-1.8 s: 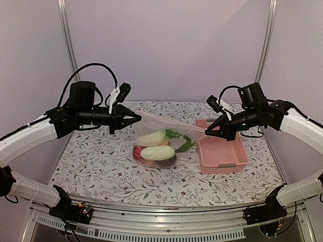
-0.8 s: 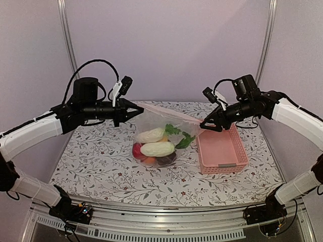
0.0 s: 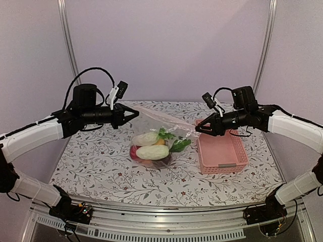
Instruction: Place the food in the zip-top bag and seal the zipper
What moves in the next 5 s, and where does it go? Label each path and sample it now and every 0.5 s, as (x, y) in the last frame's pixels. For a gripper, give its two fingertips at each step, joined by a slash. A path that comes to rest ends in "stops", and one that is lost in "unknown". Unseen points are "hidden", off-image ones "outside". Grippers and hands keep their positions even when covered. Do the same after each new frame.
clear zip-top bag of food: (158, 137) (156, 136) (156, 134) (156, 134) (161, 134) (168, 139) (166, 147) (166, 149) (166, 150) (177, 143) (183, 139)
robot's left gripper: (138, 113)/(138, 113) (134, 112)/(134, 112) (133, 109)/(133, 109) (133, 109)/(133, 109) (128, 109)/(130, 110) (137, 62)/(143, 71) (177, 108)/(179, 116) (182, 116)/(183, 119) (182, 118)/(182, 119) (162, 121)/(162, 122) (143, 124)/(145, 127)
robot's right gripper: (197, 129)/(199, 126) (194, 127)/(196, 124) (189, 138)/(191, 135) (189, 133)/(190, 132) (189, 120)/(189, 120) (181, 114)/(181, 114) (182, 125)/(182, 125) (182, 127)/(182, 127) (185, 126)/(185, 126) (208, 116)/(208, 116) (215, 113)/(215, 113)

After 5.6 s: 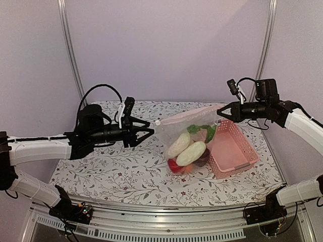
clear zip-top bag of food: (188, 137) (188, 138) (188, 139) (186, 140) (182, 140) (181, 145) (181, 146) (181, 146) (179, 145) (176, 145) (173, 138)
robot's left gripper: (149, 125)/(154, 132) (151, 123)/(155, 130) (158, 132)/(161, 137) (164, 127)/(164, 127) (166, 121)/(166, 121) (164, 128)/(164, 128) (164, 128)/(164, 128) (163, 126)/(163, 127) (161, 126)/(161, 126) (154, 122)/(154, 122) (152, 123)/(152, 123)
robot's right gripper: (218, 112)/(218, 112) (217, 113)/(217, 113) (217, 115)/(217, 115) (216, 116)/(217, 115) (200, 94)/(202, 90) (165, 117)/(167, 110) (160, 123)/(160, 120) (160, 122)/(160, 121) (162, 122)/(162, 121) (207, 132)/(207, 132) (215, 138)/(215, 137)

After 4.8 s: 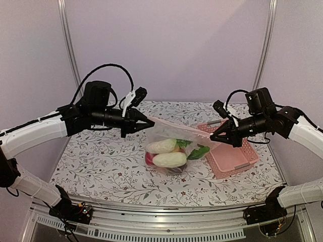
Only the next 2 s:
clear zip-top bag of food: (175, 145) (170, 128) (165, 137) (162, 154) (161, 156)
robot's left gripper: (153, 123)/(153, 123) (151, 120)/(151, 120) (147, 103)/(147, 105) (140, 170)/(135, 192) (128, 94)/(145, 113)
robot's right gripper: (212, 137)/(213, 136) (215, 134)/(215, 133) (196, 101)/(197, 100) (194, 181)/(196, 167) (222, 84)/(242, 81)

